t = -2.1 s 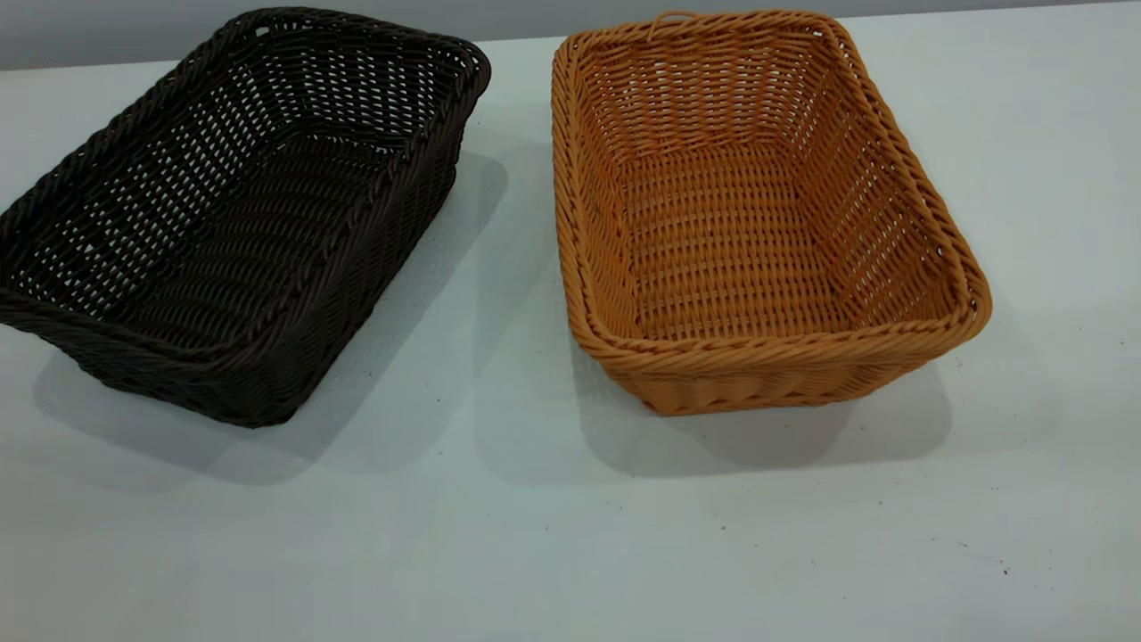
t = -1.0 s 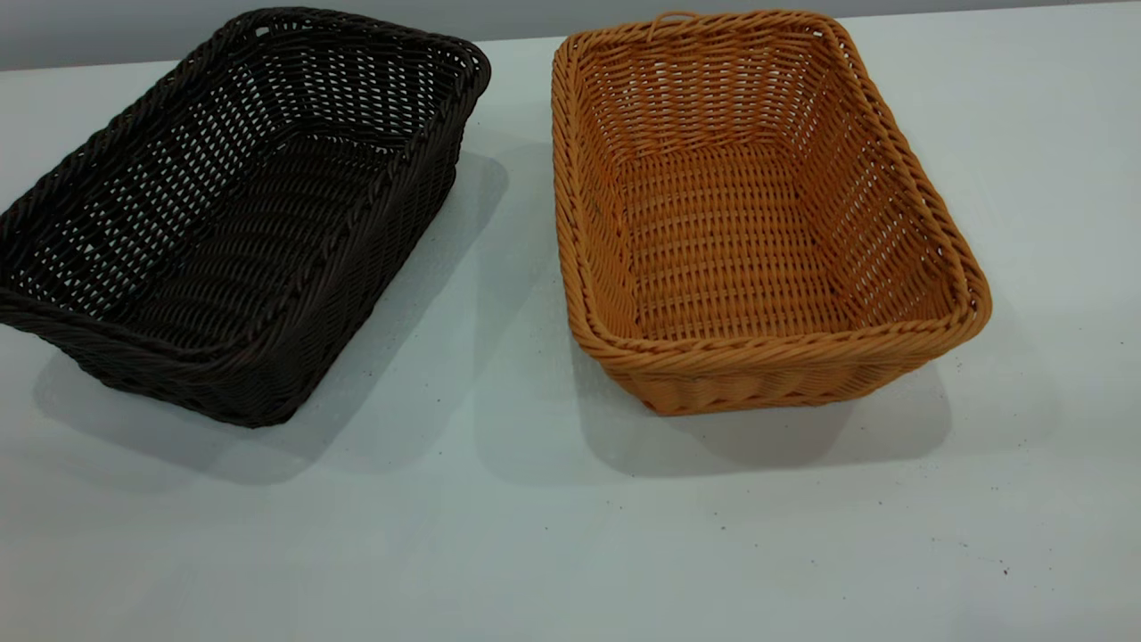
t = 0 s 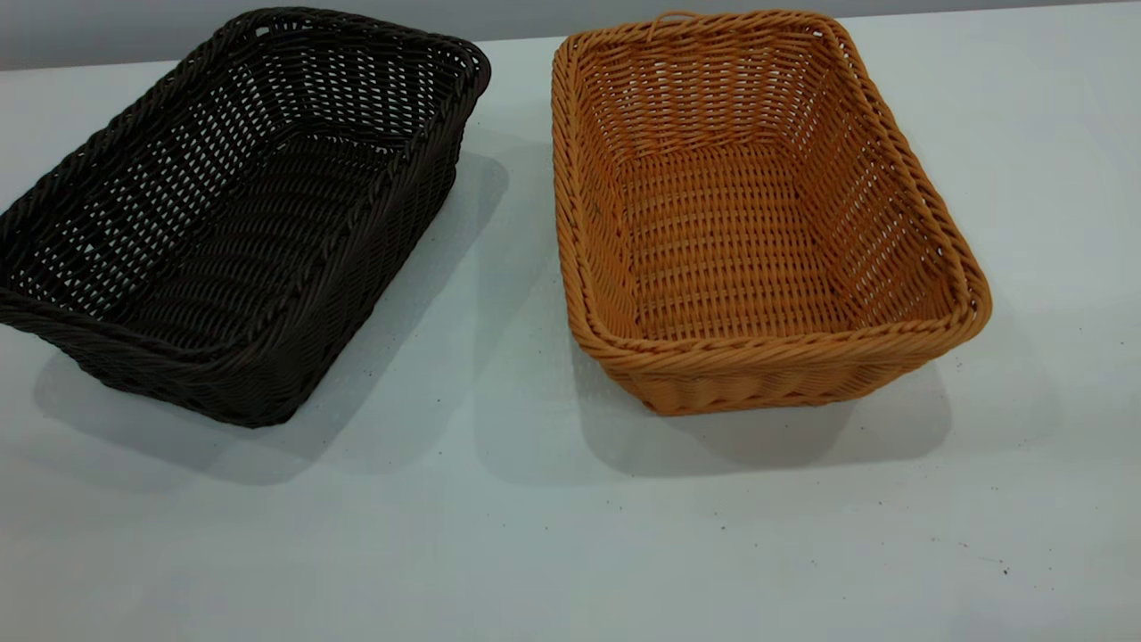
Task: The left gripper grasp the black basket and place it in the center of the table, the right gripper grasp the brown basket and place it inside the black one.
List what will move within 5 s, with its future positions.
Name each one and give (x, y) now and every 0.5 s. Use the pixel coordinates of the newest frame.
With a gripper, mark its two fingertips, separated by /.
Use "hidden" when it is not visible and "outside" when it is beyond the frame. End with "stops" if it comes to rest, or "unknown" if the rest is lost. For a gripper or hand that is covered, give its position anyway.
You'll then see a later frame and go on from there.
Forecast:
right gripper: outside outside outside outside outside (975, 127)/(963, 0) (847, 278)/(811, 114) (742, 337)/(697, 202) (703, 398)/(655, 277) (713, 435)/(660, 324) (705, 395)/(656, 289)

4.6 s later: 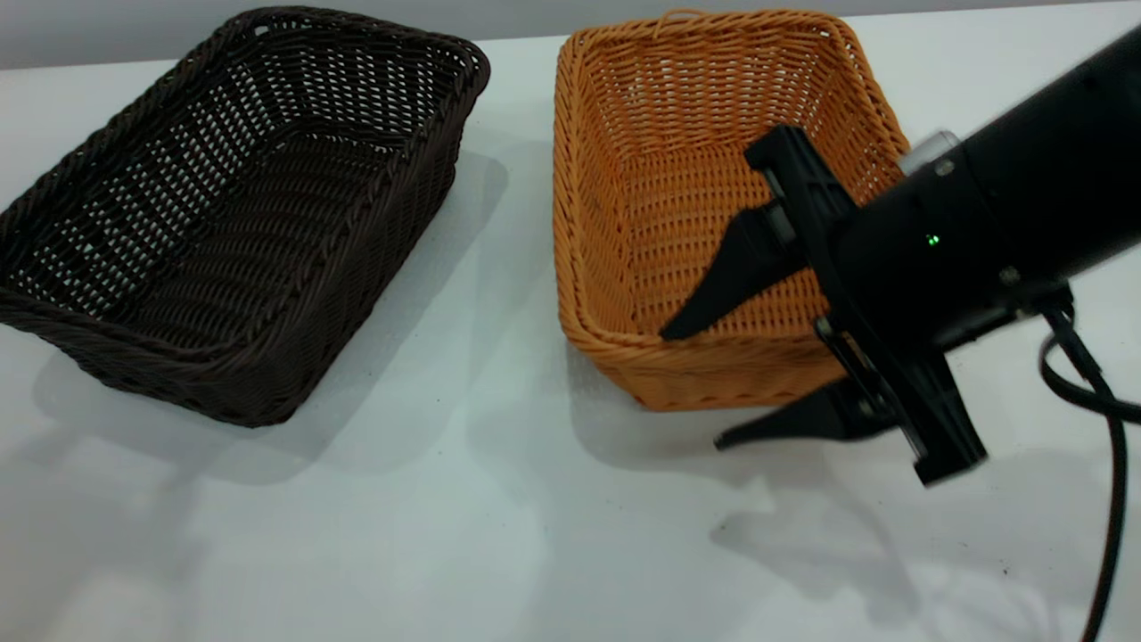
brown wicker basket: (751, 212) (746, 203) (749, 197) (754, 194) (751, 191) (767, 178) (821, 160) (866, 135) (880, 86) (908, 60) (948, 32)
left gripper: outside outside outside outside outside outside outside outside outside (310, 36)/(250, 4) (344, 126)/(269, 72)
right gripper: (715, 442)/(661, 333) (703, 383)/(654, 279) (751, 378)/(706, 282) (799, 380)/(759, 289) (796, 371)/(771, 291) (804, 348)/(796, 287) (885, 312)/(884, 258) (965, 273)/(963, 228) (1030, 210)/(1005, 175) (1072, 111)/(1041, 79) outside

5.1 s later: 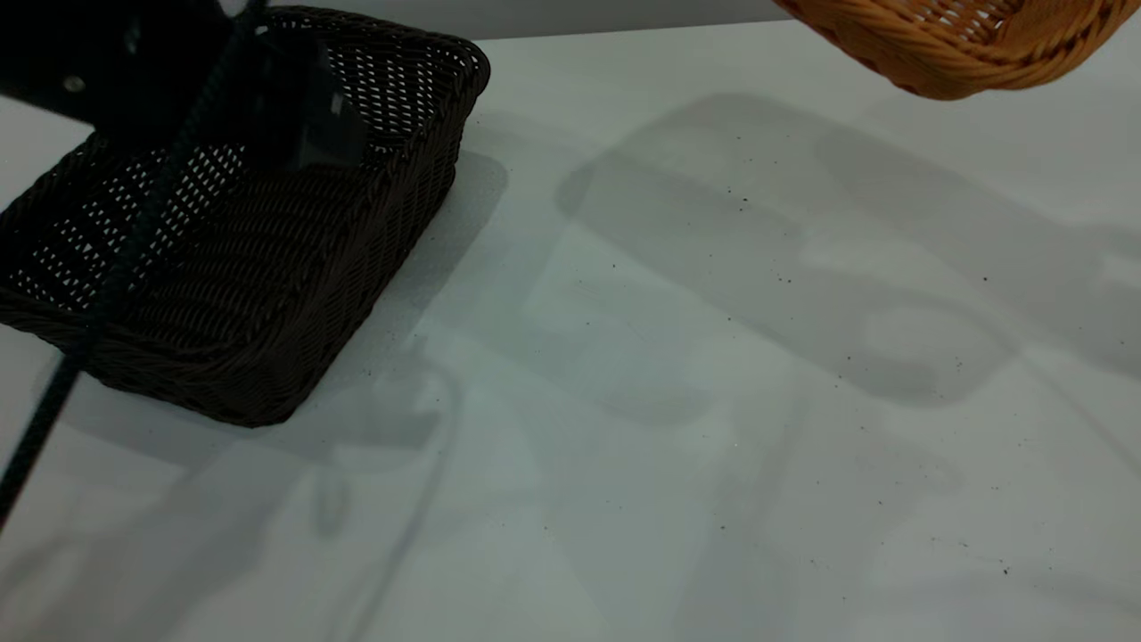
black wicker basket: (242, 214) (242, 214) (242, 214) (242, 214) (253, 214) (386, 247) (494, 286) (504, 306) (513, 326) stops
brown wicker basket: (959, 25) (955, 25) (952, 25) (952, 24) (956, 19) hidden hidden hidden hidden hidden (651, 32)
left gripper: (357, 160)/(276, 98) (370, 170)/(286, 112) (384, 184)/(296, 130) (394, 244)/(316, 193) (389, 285)/(339, 248) (432, 369)/(405, 336) (476, 443)/(455, 393) (483, 476)/(461, 400) (490, 508)/(467, 407) (569, 371)/(539, 252) outside

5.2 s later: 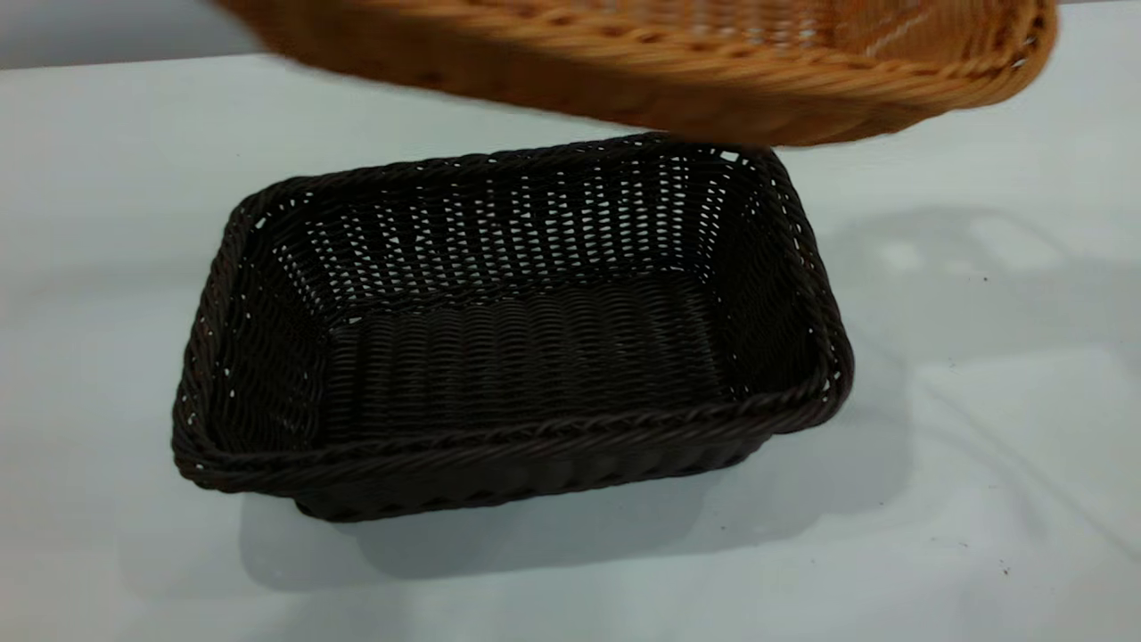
brown wicker basket: (651, 32) (454, 94) (494, 130) (494, 165) (494, 200) (496, 210) (467, 210) (478, 228) (489, 246) (501, 263) (501, 264)
right gripper: outside (793, 50)/(745, 61) (816, 77)/(768, 87) (809, 119)/(761, 131) (801, 160)/(754, 175) (801, 171)/(754, 185) (779, 175)/(733, 189) (815, 158)/(752, 167) (852, 142)/(771, 144) (888, 125)/(791, 122) outside

